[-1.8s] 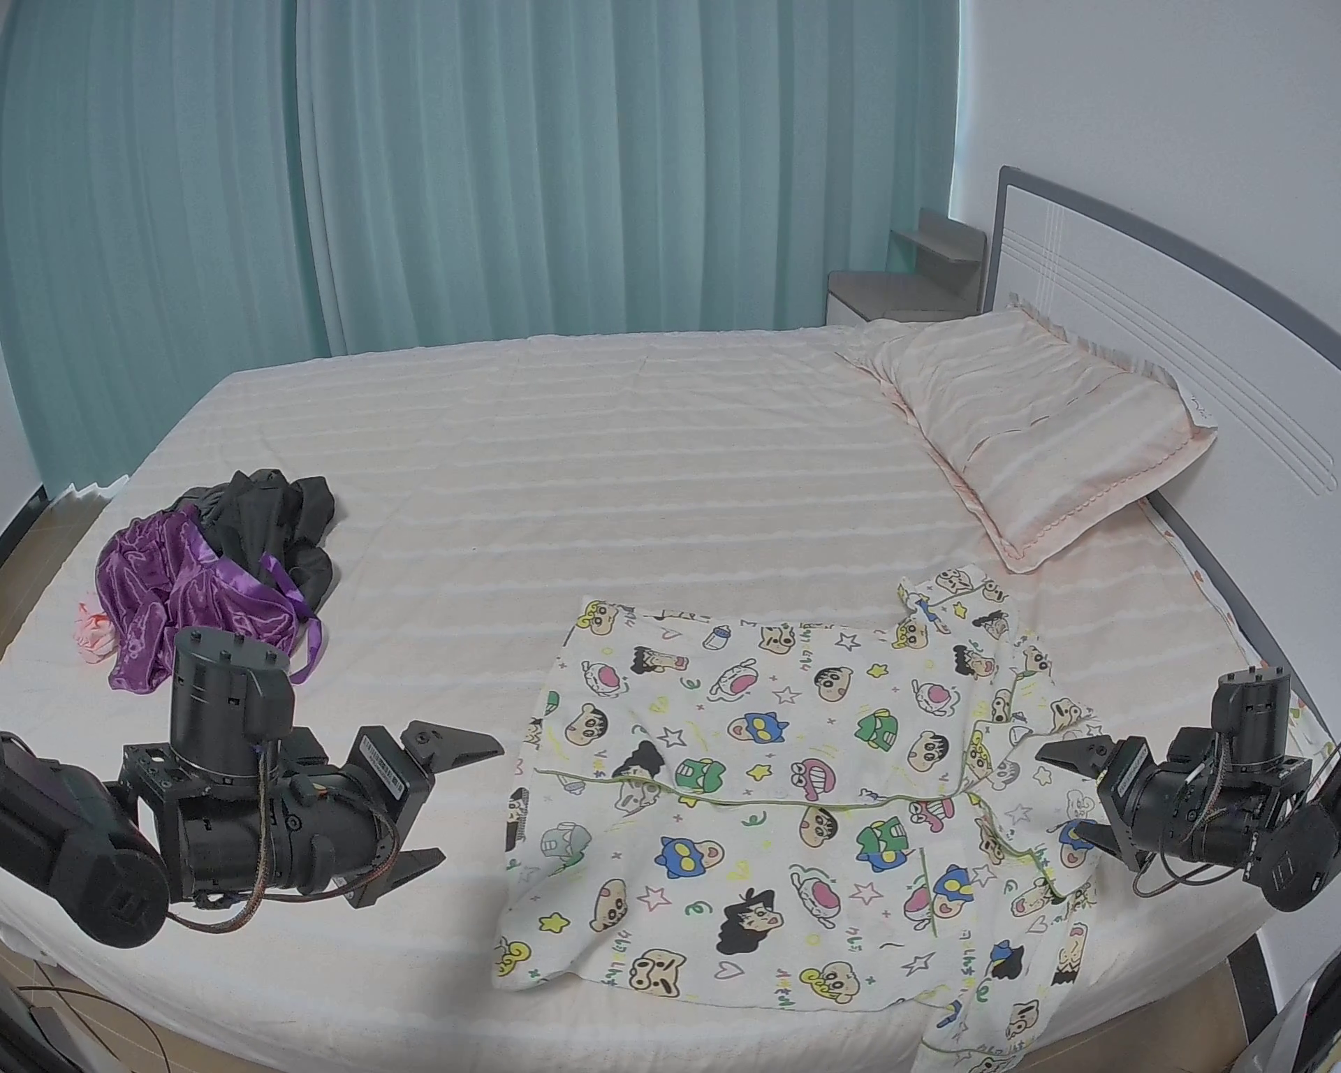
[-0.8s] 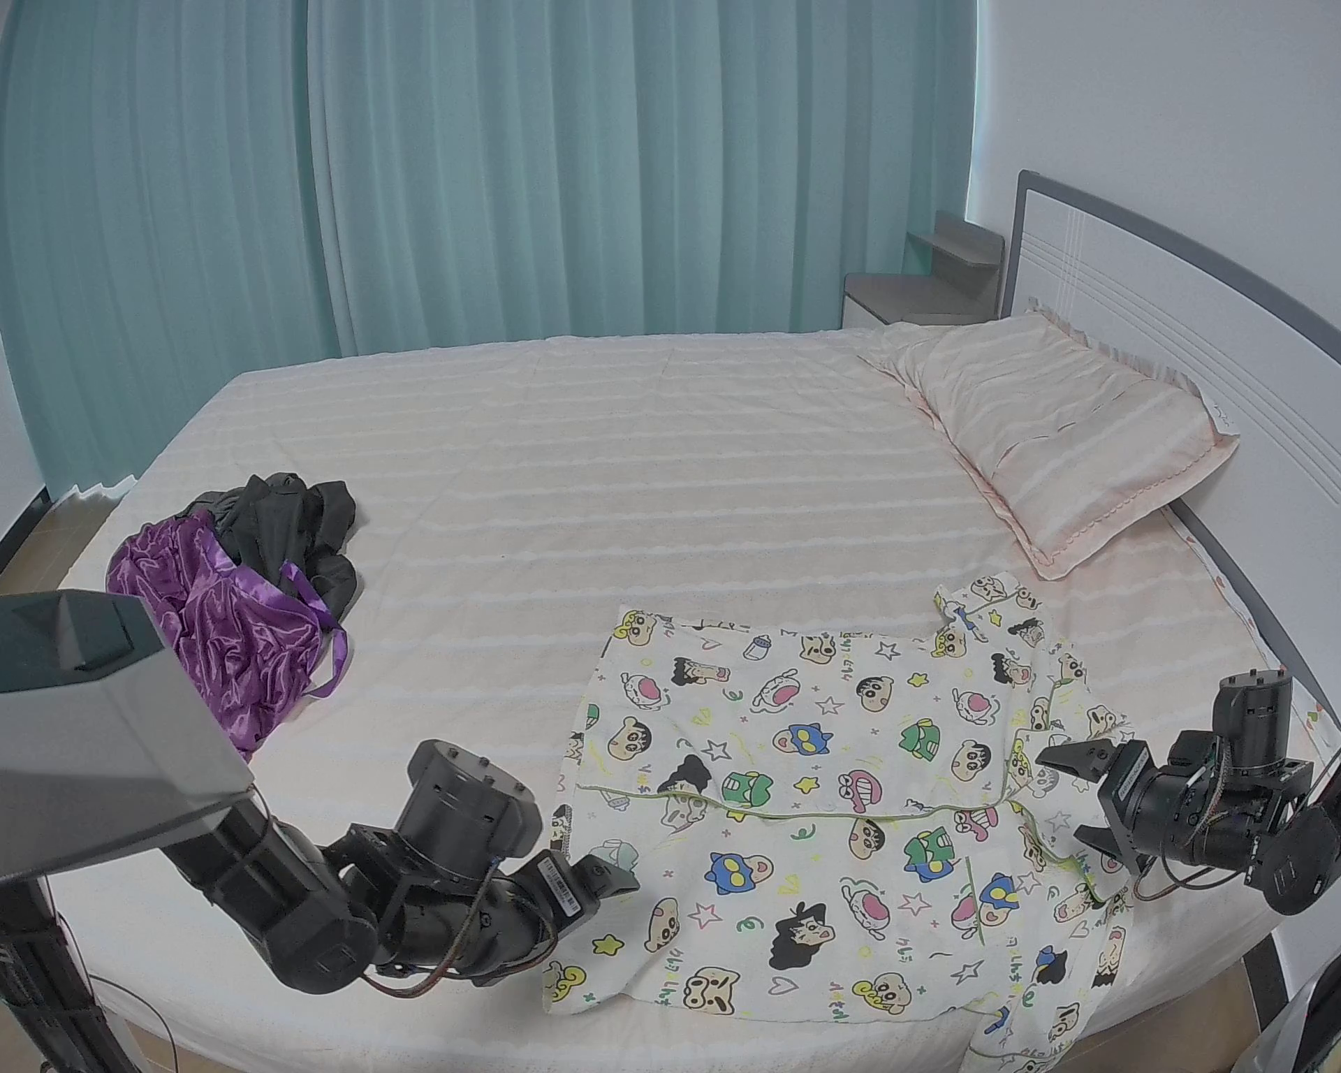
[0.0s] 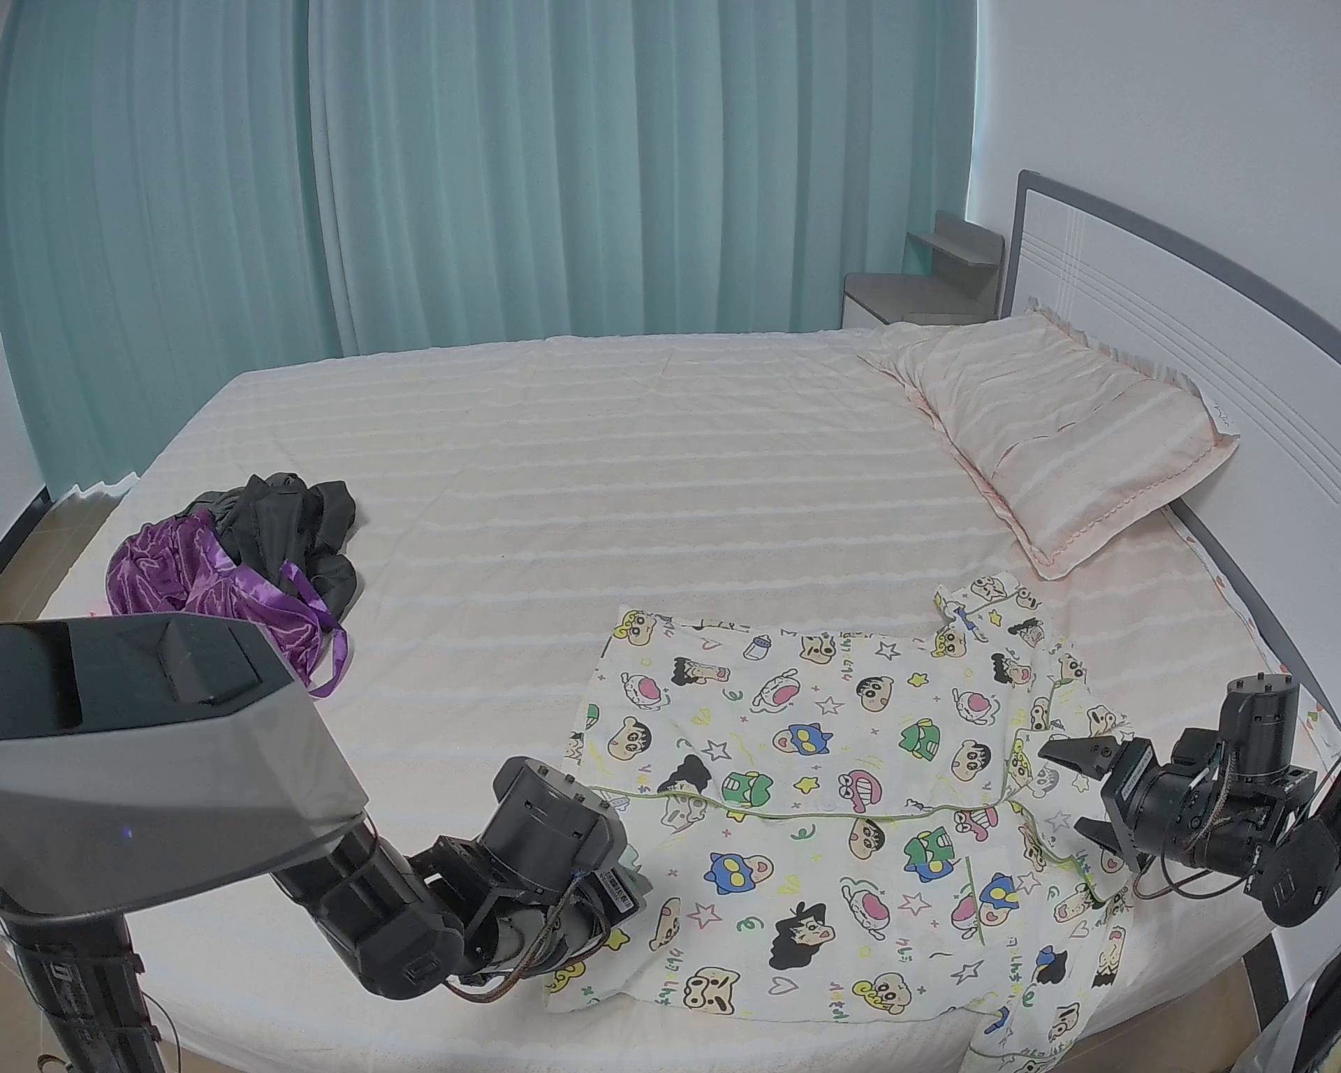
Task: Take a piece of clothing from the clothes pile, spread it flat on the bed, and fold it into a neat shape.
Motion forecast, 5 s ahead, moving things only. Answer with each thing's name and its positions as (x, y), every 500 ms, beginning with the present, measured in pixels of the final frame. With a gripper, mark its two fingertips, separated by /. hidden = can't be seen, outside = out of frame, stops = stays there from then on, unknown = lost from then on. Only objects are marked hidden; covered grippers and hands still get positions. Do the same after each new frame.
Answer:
robot's left gripper: (581, 926)/(643, 886) (575, 887)/(579, 884) (550, 840)/(555, 838) (520, 850)/(579, 829) (527, 848)/(608, 807) (554, 833)/(636, 821) (562, 847)/(642, 849) (579, 857)/(610, 858) (606, 865)/(610, 865) (645, 917)/(649, 918) (647, 950)/(651, 951)

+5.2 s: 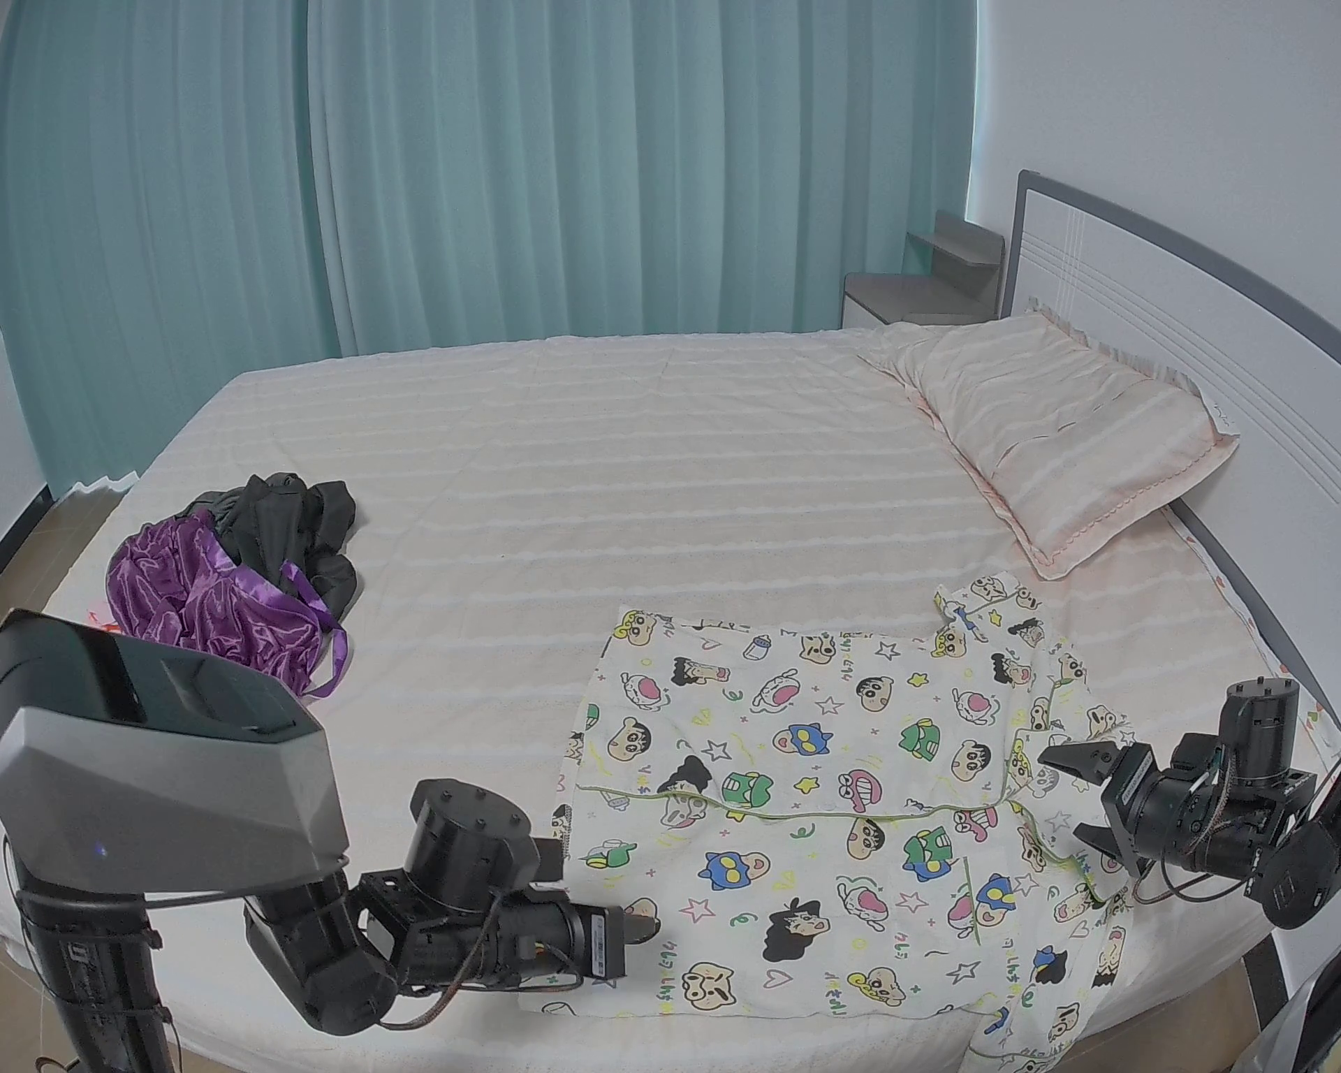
robot's left gripper: (635, 916)/(647, 917) (530, 847)/(611, 843) (546, 871)/(620, 876) (599, 908)/(604, 909) (632, 970)/(637, 971) (632, 1020)/(636, 1022) (640, 986)/(644, 987) (549, 874)/(612, 823) (570, 909)/(644, 845) (566, 929)/(644, 869) (575, 908)/(659, 854)

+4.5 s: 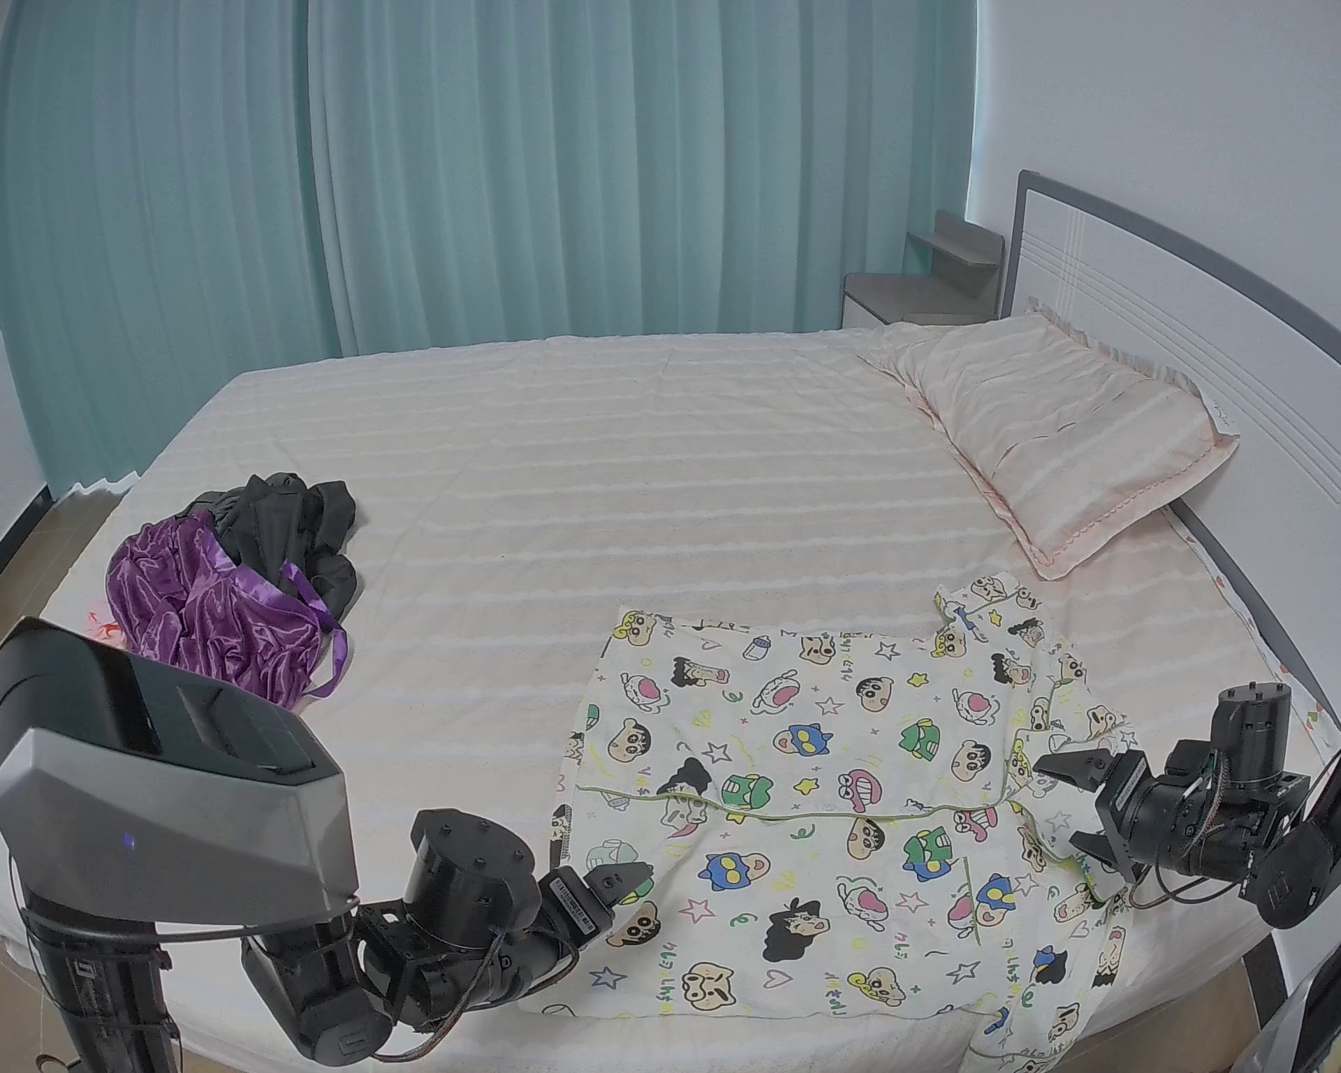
robot's left gripper: (566, 929)/(644, 869) (575, 908)/(659, 854) (600, 889)/(630, 869) (588, 844)/(593, 841) (559, 827)/(564, 825) (525, 831)/(579, 815) (520, 823)/(596, 785) (551, 839)/(623, 803) (588, 821)/(592, 819) (567, 808)/(571, 808) (549, 800)/(553, 799)

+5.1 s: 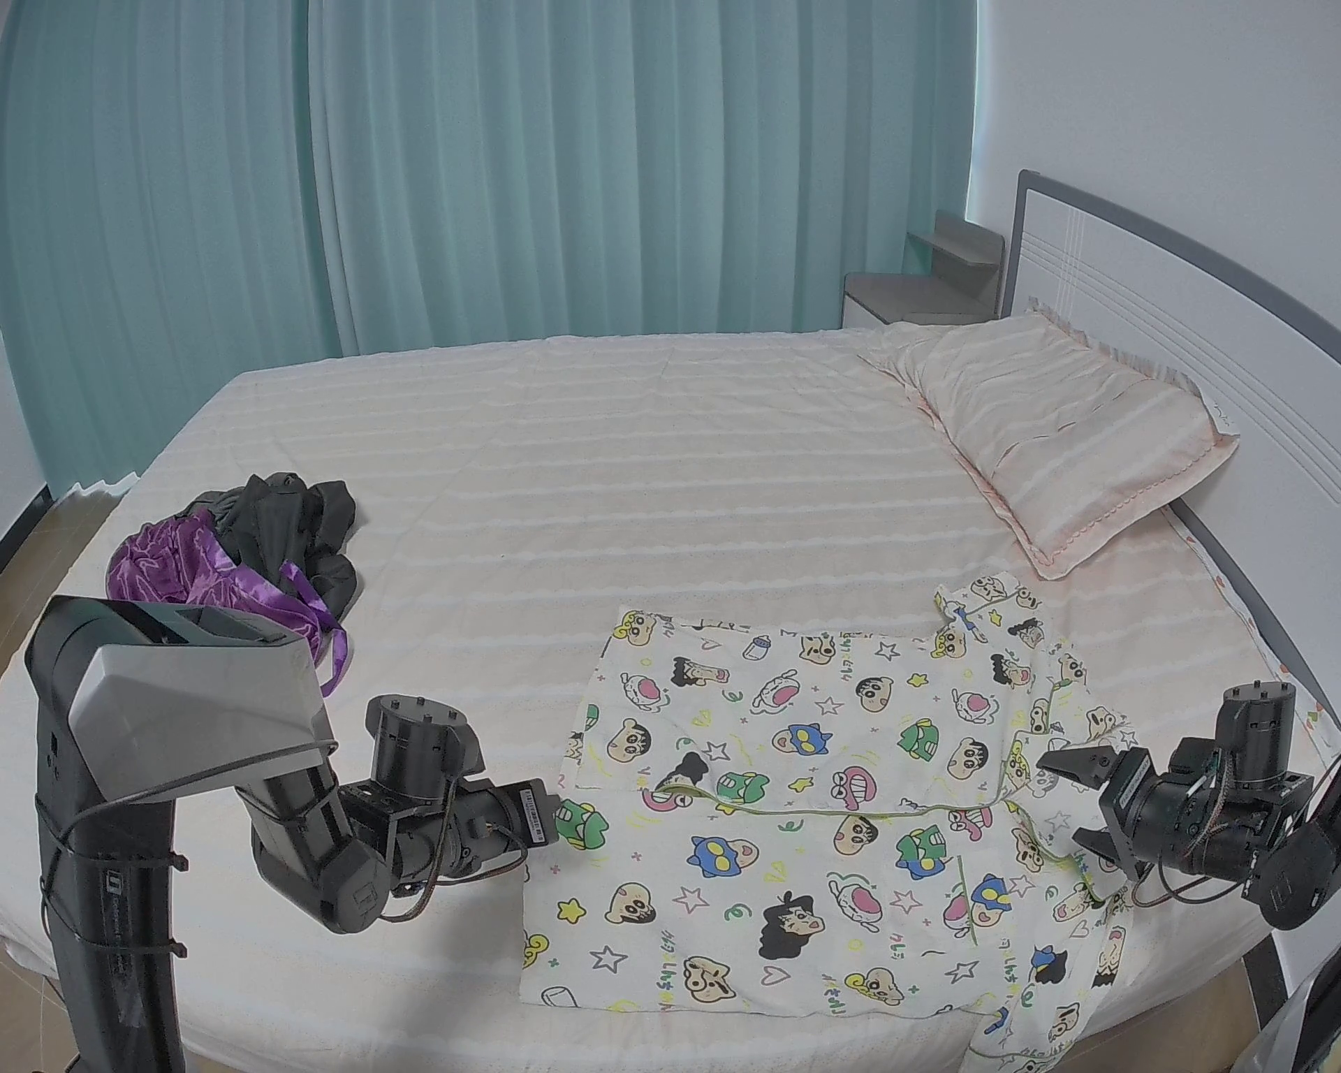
white cartoon-print pajama shirt: (838, 819) (838, 819) (839, 787) (840, 755) (840, 736) stops
robot's left gripper: (547, 801)/(555, 799) (477, 814)/(554, 778) (497, 903)/(568, 845) (504, 950)/(580, 894) (526, 930)/(614, 882) (549, 903)/(639, 856) (550, 878)/(575, 863) (530, 881)/(534, 879) (532, 857)/(536, 855) (508, 812)/(511, 810) (507, 812)/(511, 809)
robot's right gripper: (1043, 762)/(1077, 832) (1044, 762)/(1079, 832) (1054, 763)/(1090, 830) (1058, 769)/(1096, 834) (1057, 769)/(1094, 835) (1056, 770)/(1093, 835) (1058, 772)/(1096, 836) (1071, 785)/(1115, 840) (1062, 825)/(1115, 864) (1052, 837)/(1107, 867) (1035, 844)/(1086, 873)

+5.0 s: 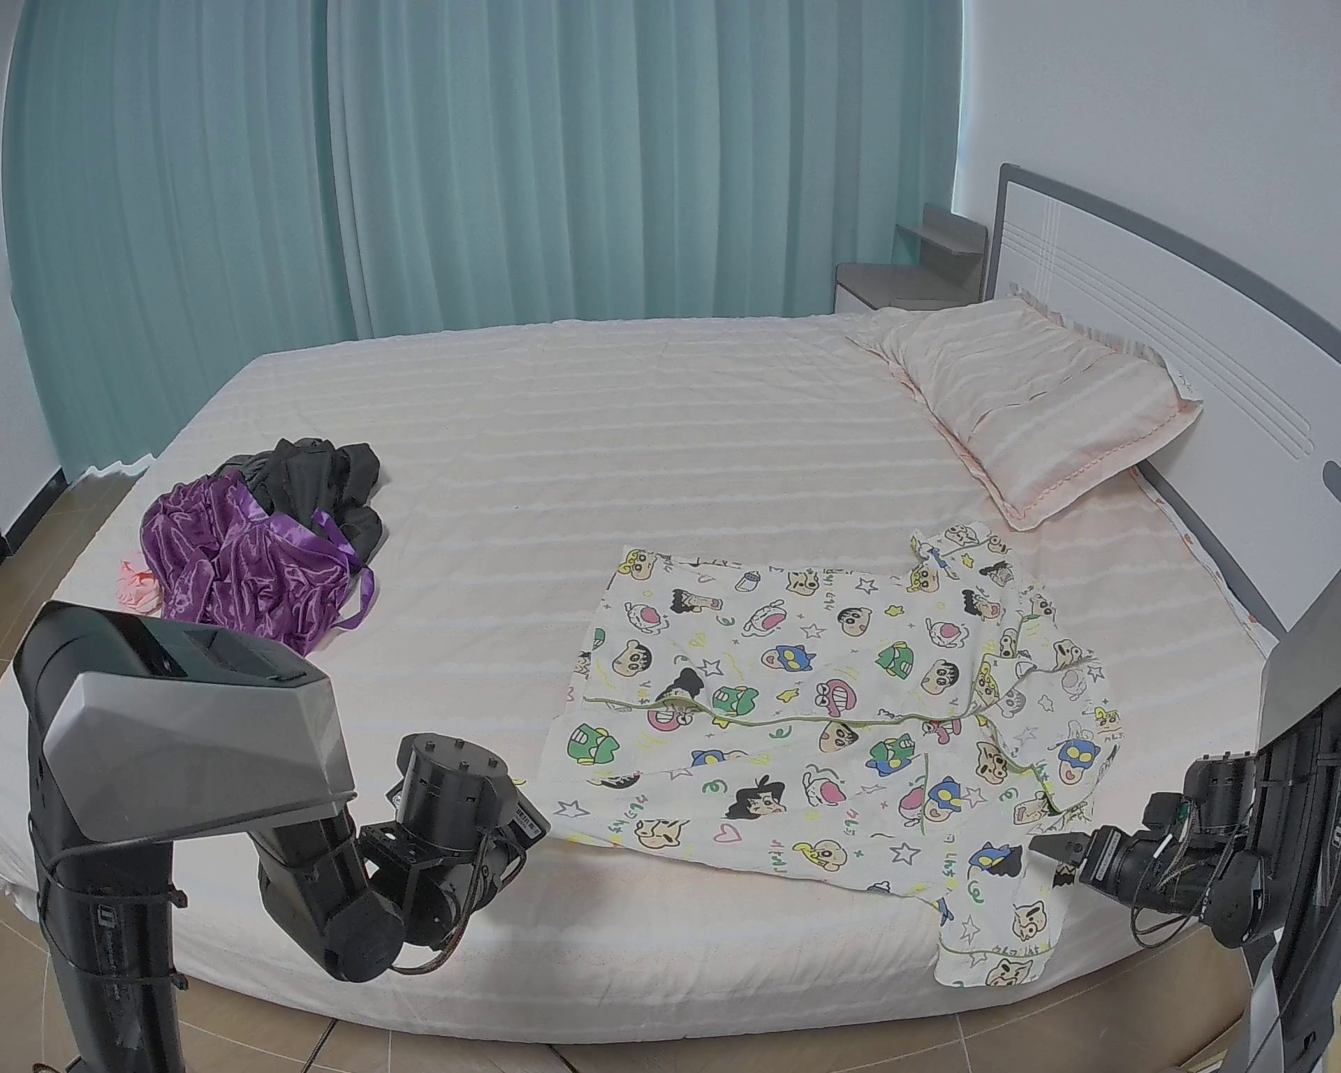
white cartoon-print pajama shirt: (840, 727) (840, 727) (842, 725) (842, 725) (842, 725) (842, 725) (842, 725) (842, 726) (841, 731) (838, 742) (840, 763)
robot's left gripper: (507, 812)/(511, 809) (509, 813)/(512, 810) (509, 816)/(513, 813) (510, 819)/(513, 816) (511, 816)/(514, 814) (514, 814)/(517, 811) (515, 814)/(519, 812) (516, 815)/(519, 813) (520, 832)/(523, 830) (519, 880)/(523, 878) (530, 933)/(535, 933)
robot's right gripper: (1035, 844)/(1086, 873) (1050, 861)/(1052, 862) (1092, 796)/(1094, 797) (1104, 782)/(1109, 784) (1080, 862)/(1128, 855) (1046, 923)/(1093, 902) (1023, 937)/(1073, 909) (1051, 931)/(1053, 929) (1075, 938)/(1077, 938) (1110, 945)/(1112, 944) (1124, 952)/(1126, 950)

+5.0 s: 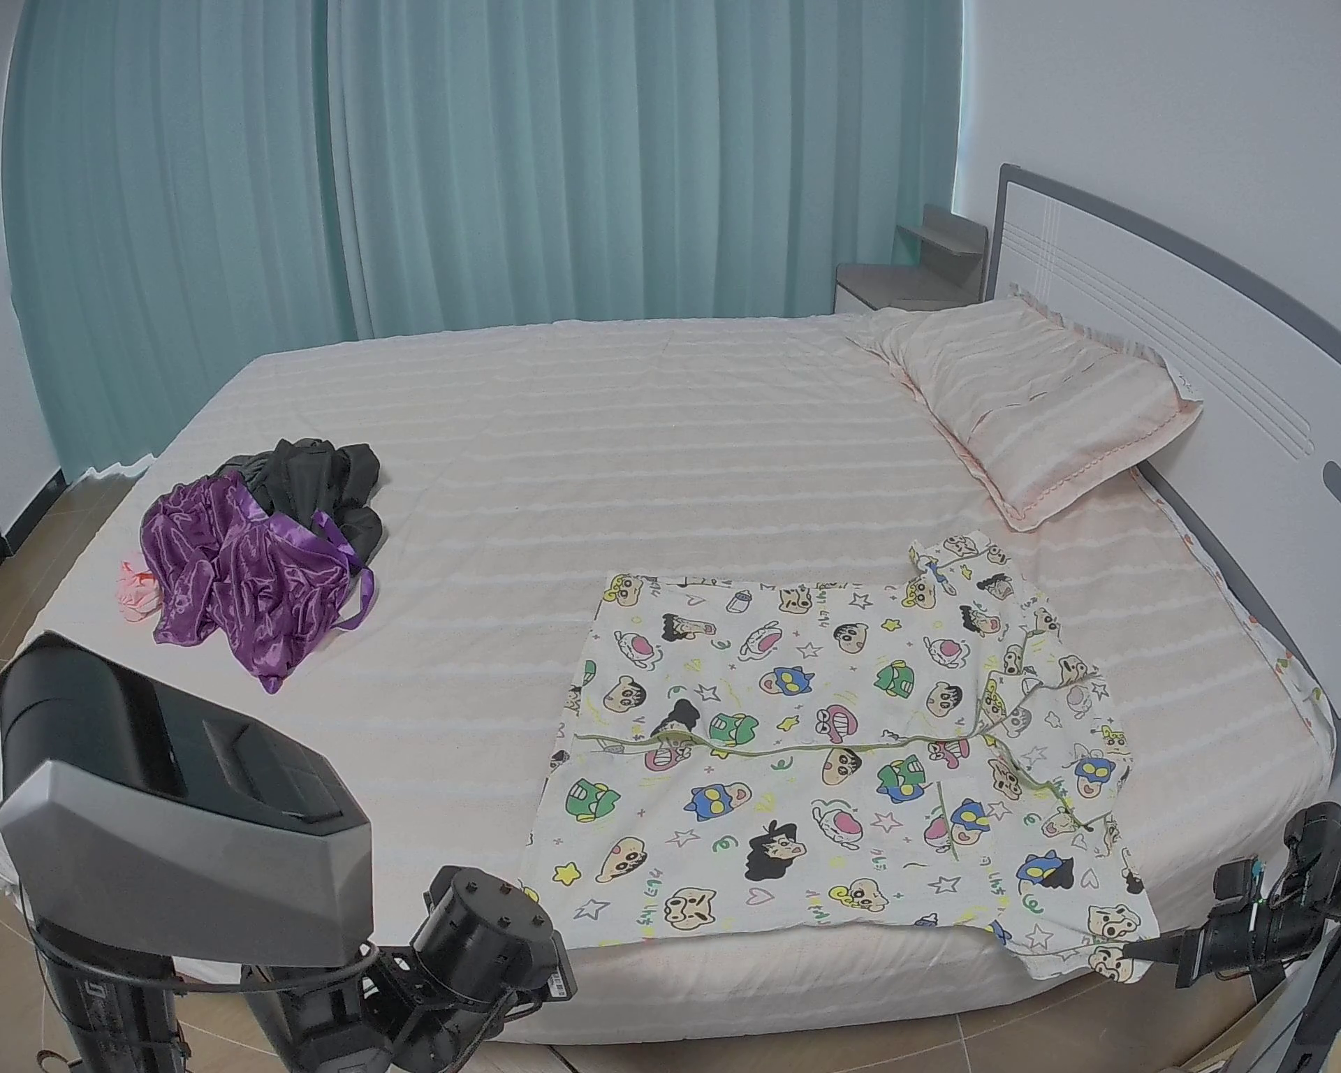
white cartoon-print pajama shirt: (840, 763) (840, 782) (840, 780) (842, 766) (842, 749) (841, 739) (839, 731) stops
robot's left gripper: (530, 933)/(535, 933) (523, 973)/(528, 973) (537, 935)/(542, 935) (542, 916)/(547, 914) (548, 847)/(552, 844) (549, 805)/(553, 801) (548, 778)/(552, 775) (560, 749)/(564, 746) (562, 742)/(565, 738) (562, 741)/(575, 727) (528, 766)/(595, 694)
robot's right gripper: (1124, 952)/(1126, 950) (1129, 977)/(1131, 975) (1138, 949)/(1140, 947) (1165, 861)/(1166, 860) (1165, 810)/(1166, 810) (1157, 776)/(1157, 777) (1138, 733)/(1139, 734) (1116, 706)/(1117, 708) (1109, 696)/(1110, 697) (1101, 695)/(1102, 696) (1103, 669)/(1120, 705)

